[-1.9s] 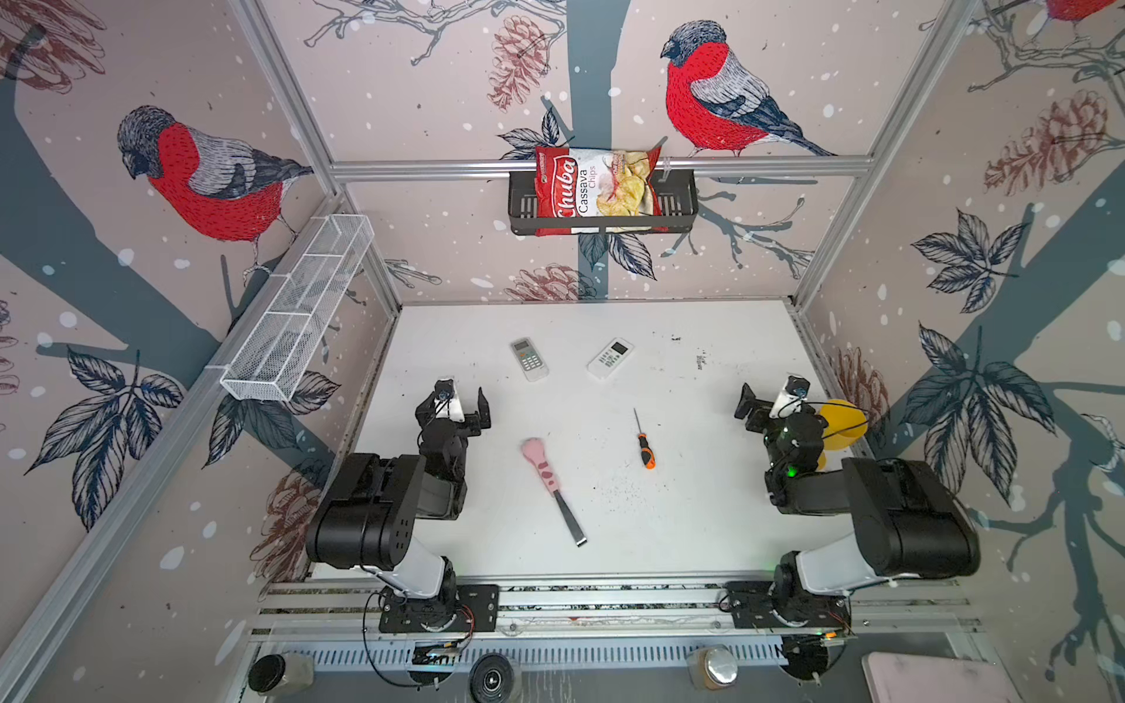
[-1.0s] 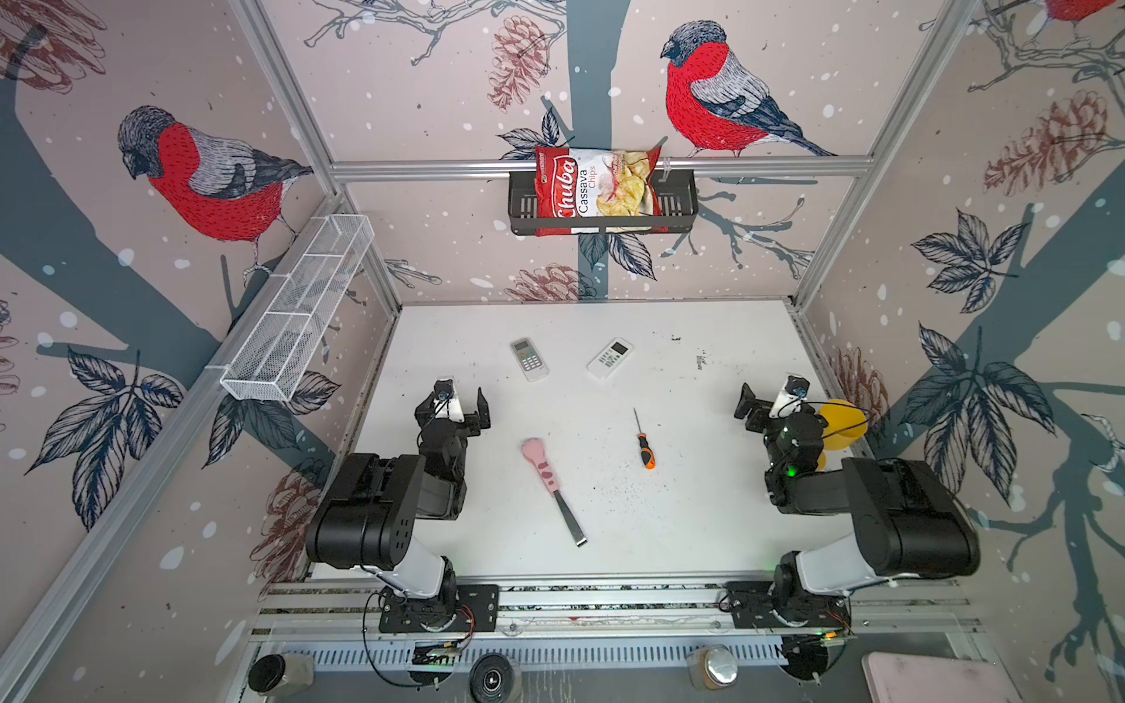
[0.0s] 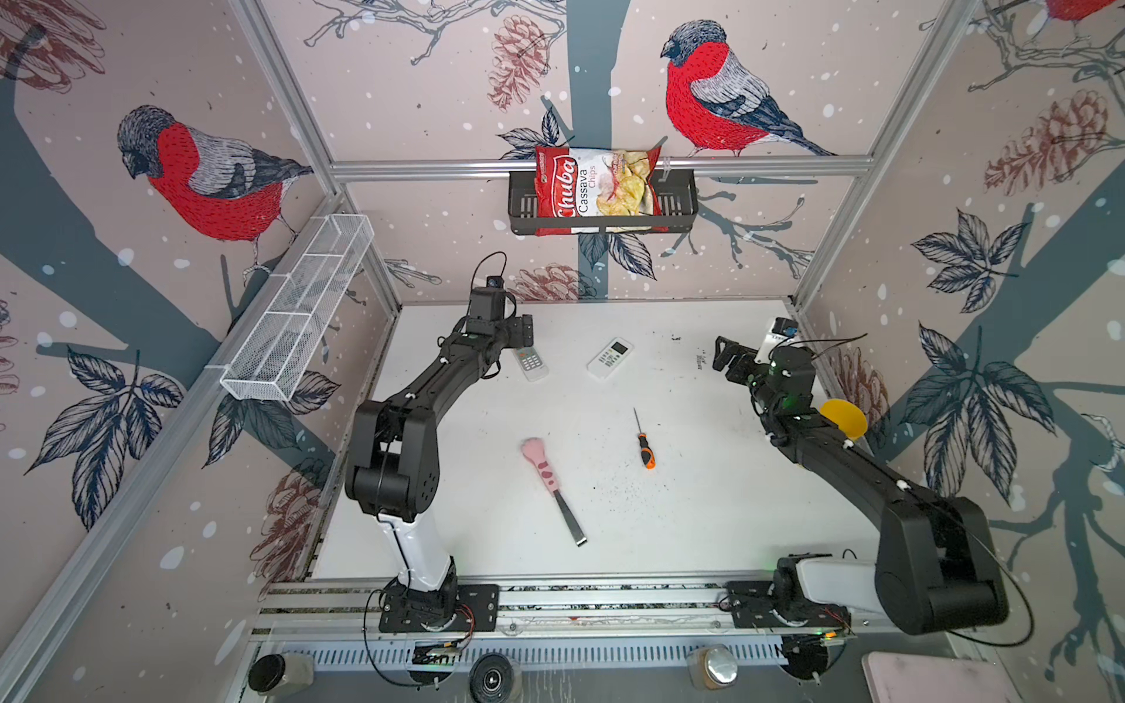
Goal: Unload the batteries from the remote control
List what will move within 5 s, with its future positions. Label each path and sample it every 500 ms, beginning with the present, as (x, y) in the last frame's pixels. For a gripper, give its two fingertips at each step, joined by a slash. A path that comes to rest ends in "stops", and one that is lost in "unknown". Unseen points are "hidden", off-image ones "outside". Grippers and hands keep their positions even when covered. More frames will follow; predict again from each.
white remote control with grey buttons: (529, 359) (529, 359) (529, 359) (528, 359) (527, 362) (529, 362) (529, 360) (541, 349) (564, 341) (587, 337) (602, 336)
robot's left gripper: (491, 325)/(529, 324) (506, 343)/(537, 334) (505, 356)/(534, 346) (504, 352)/(528, 344) (512, 351)/(531, 346) (513, 357)/(536, 352) (518, 357)/(538, 351) (527, 352)/(548, 348) (561, 329)/(579, 326) (590, 309)/(601, 310) (603, 308)/(608, 312)
robot's right gripper: (719, 339)/(757, 351) (697, 338)/(735, 348) (707, 332)/(745, 343) (706, 332)/(743, 343) (705, 334)/(741, 344) (704, 334)/(740, 344) (701, 335)/(736, 345) (690, 339)/(719, 344) (670, 332)/(688, 327) (631, 340)/(638, 327) (613, 346)/(614, 327)

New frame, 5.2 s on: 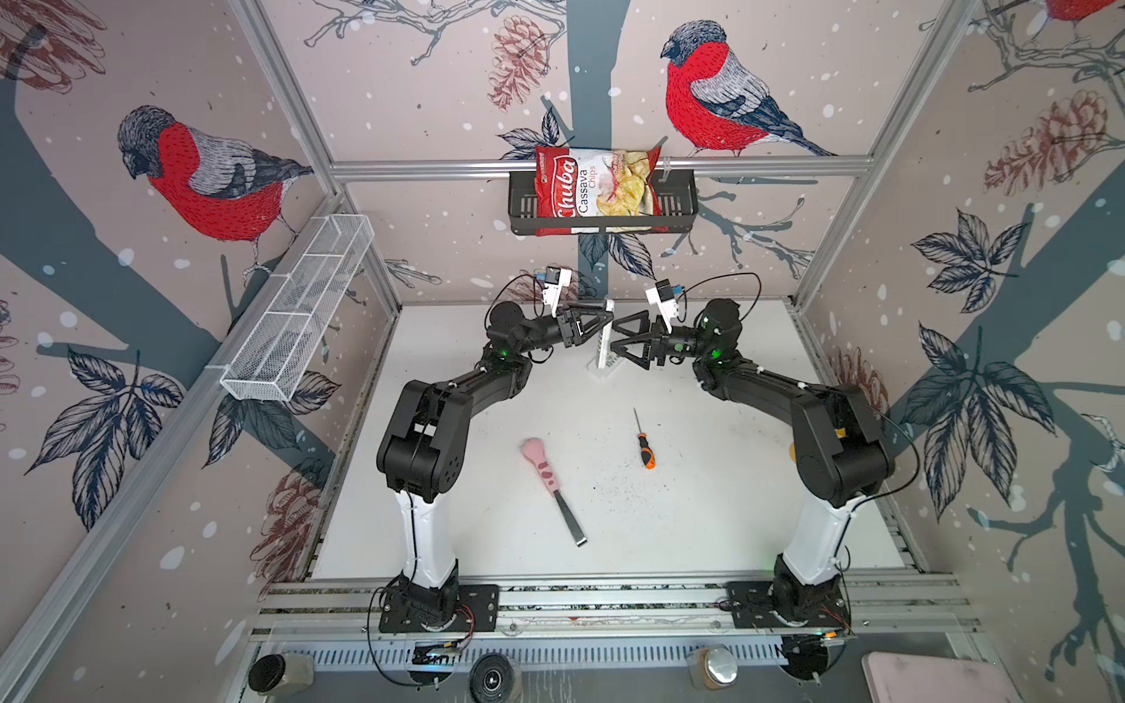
white remote control with grey buttons: (606, 336) (609, 336) (612, 336) (612, 336) (617, 334) (596, 337) (592, 390) (592, 411) stops
robot's left gripper: (608, 310)/(612, 314) (614, 311)/(617, 316) (615, 311)/(618, 316) (615, 310)/(618, 317) (613, 308)/(619, 318) (553, 305)/(575, 313) (513, 347)/(543, 348) (511, 365)/(544, 367) (511, 368)/(545, 370) (508, 363)/(544, 365) (510, 344)/(549, 348)
robot's right gripper: (611, 345)/(611, 326) (605, 344)/(604, 324) (606, 339)/(603, 325) (606, 337)/(604, 328) (610, 335)/(608, 326) (592, 339)/(599, 328) (578, 397)/(590, 381) (580, 420)/(591, 402) (578, 431)/(590, 411) (581, 436)/(595, 412) (601, 425)/(618, 403)

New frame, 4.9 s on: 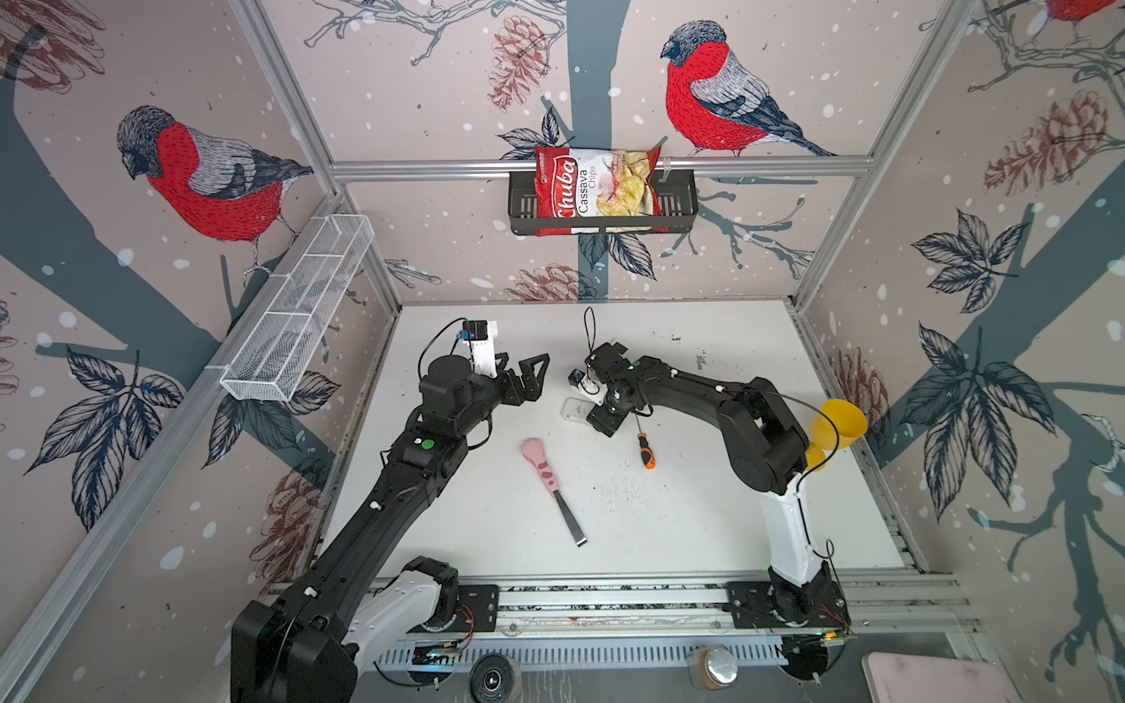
robot's left gripper: (508, 354)/(547, 356) (531, 332)/(569, 347) (580, 353)/(598, 386) (582, 386)/(588, 421) (576, 400)/(582, 435) (580, 395)/(586, 428) (582, 404)/(587, 428) (580, 404)/(584, 423) (581, 391)/(585, 412) stops
robot's right gripper: (597, 428)/(613, 405) (613, 405)/(634, 385) (647, 395)/(672, 386) (653, 384)/(678, 378) (660, 381)/(685, 378) (661, 382)/(686, 378) (662, 382)/(688, 379) (658, 382)/(684, 381) (636, 388)/(658, 385) (615, 394)/(635, 390) (605, 394)/(621, 391)

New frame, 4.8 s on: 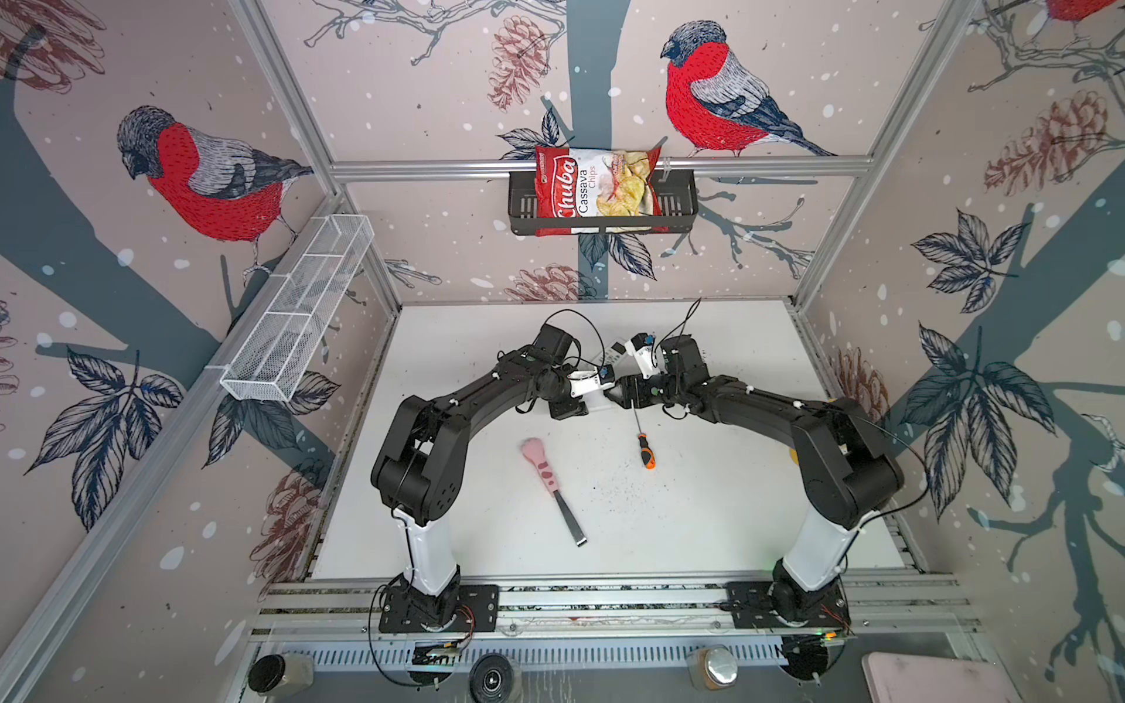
orange and black screwdriver: (643, 441) (643, 441) (643, 441) (643, 441) (643, 441) (643, 441) (643, 441) (643, 441) (642, 441) (640, 438) (633, 417)
robot's left gripper: (582, 391)/(586, 412) (582, 391)/(587, 412) (578, 391)/(583, 412) (576, 391)/(581, 412) (572, 396)/(577, 418) (564, 407)/(569, 429) (567, 405)/(572, 425) (568, 399)/(575, 427) (560, 379)/(574, 416) (544, 349)/(576, 372) (546, 358)/(578, 368)
robot's right gripper: (605, 391)/(623, 387) (606, 395)/(619, 393) (611, 393)/(617, 392) (616, 389)/(623, 388) (623, 387)/(634, 386) (634, 398)/(645, 396) (640, 408)/(652, 407) (636, 436)/(654, 434) (634, 455)/(651, 451) (637, 453)/(646, 451) (634, 435)/(642, 431)

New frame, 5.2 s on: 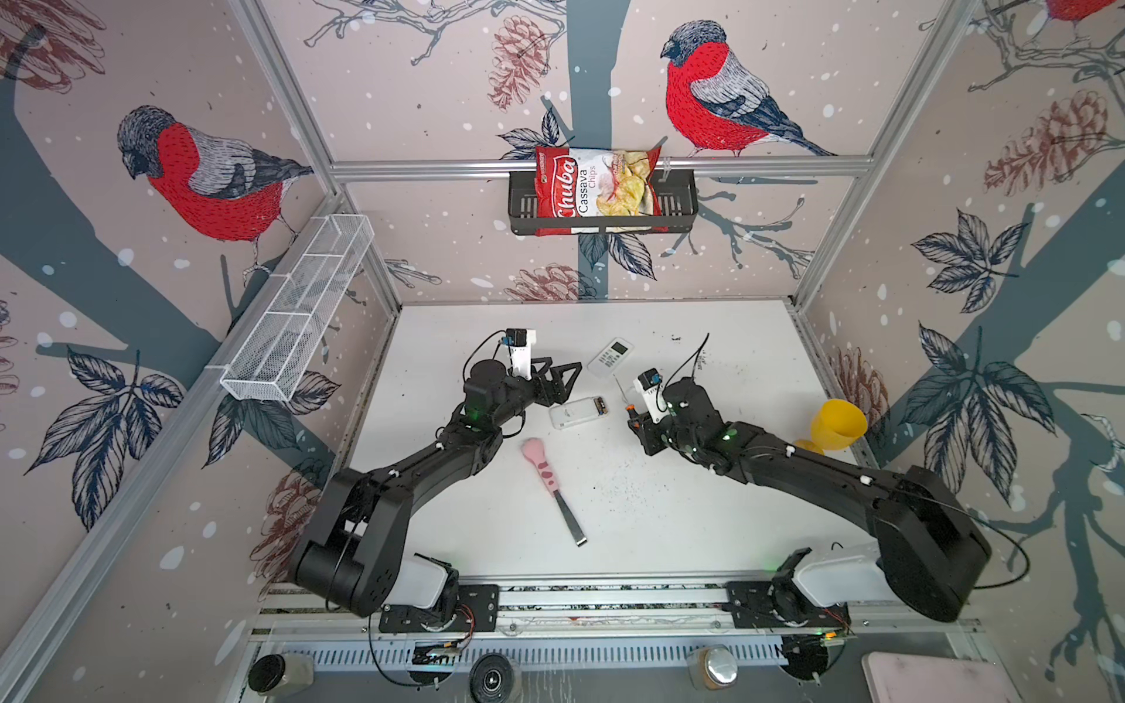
orange and black screwdriver: (629, 408) (609, 379) (601, 378) (594, 379) (592, 378) (591, 378) (595, 360) stops
robot's left gripper: (552, 359)/(580, 365) (562, 359)/(577, 356) (578, 360)/(590, 356) (585, 361)/(592, 358) (589, 363)/(589, 362) (586, 364)/(587, 364) (585, 343)/(585, 343) stops
robot's right gripper: (629, 424)/(638, 420) (607, 392)/(615, 387) (597, 390)/(606, 385) (588, 392)/(596, 386) (590, 388)/(598, 382) (585, 390)/(605, 376) (617, 365)/(638, 357) (606, 356)/(618, 347) (594, 356)/(603, 349) stops

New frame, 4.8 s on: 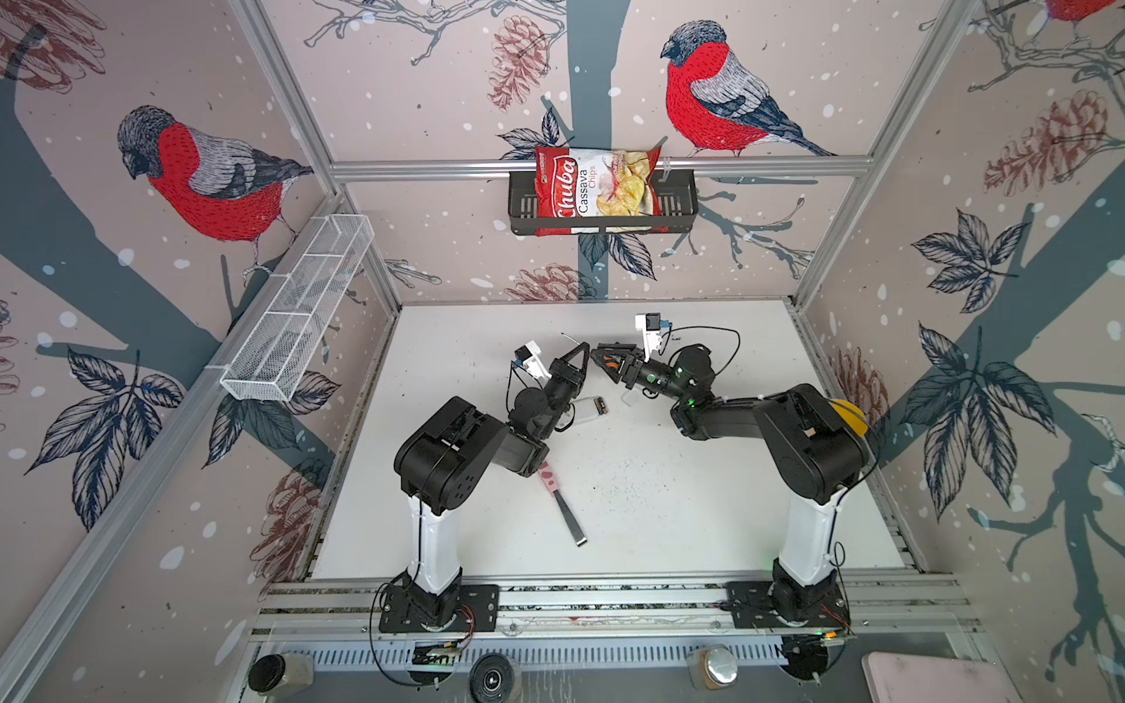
orange and black screwdriver: (598, 357) (599, 359) (603, 355) (617, 350) (632, 360) (639, 376) (646, 391) (643, 394) (642, 395) (636, 401) (629, 404)
robot's left gripper: (587, 345)/(587, 345) (586, 347)/(586, 347) (591, 349)/(591, 348) (573, 355)/(581, 342) (547, 379)/(570, 368) (550, 392)/(588, 394) (561, 407)/(600, 417) (550, 427)/(588, 436) (535, 420)/(573, 424) (531, 411)/(569, 414) (532, 398)/(570, 397)
robot's right gripper: (591, 353)/(597, 348) (593, 356)/(595, 354) (598, 357)/(600, 356) (617, 348)/(620, 347) (635, 375)/(640, 375) (648, 390)/(654, 390) (648, 394)/(654, 394) (645, 395)/(650, 394) (644, 397)/(649, 396) (640, 402)/(646, 401) (632, 403)/(637, 403)

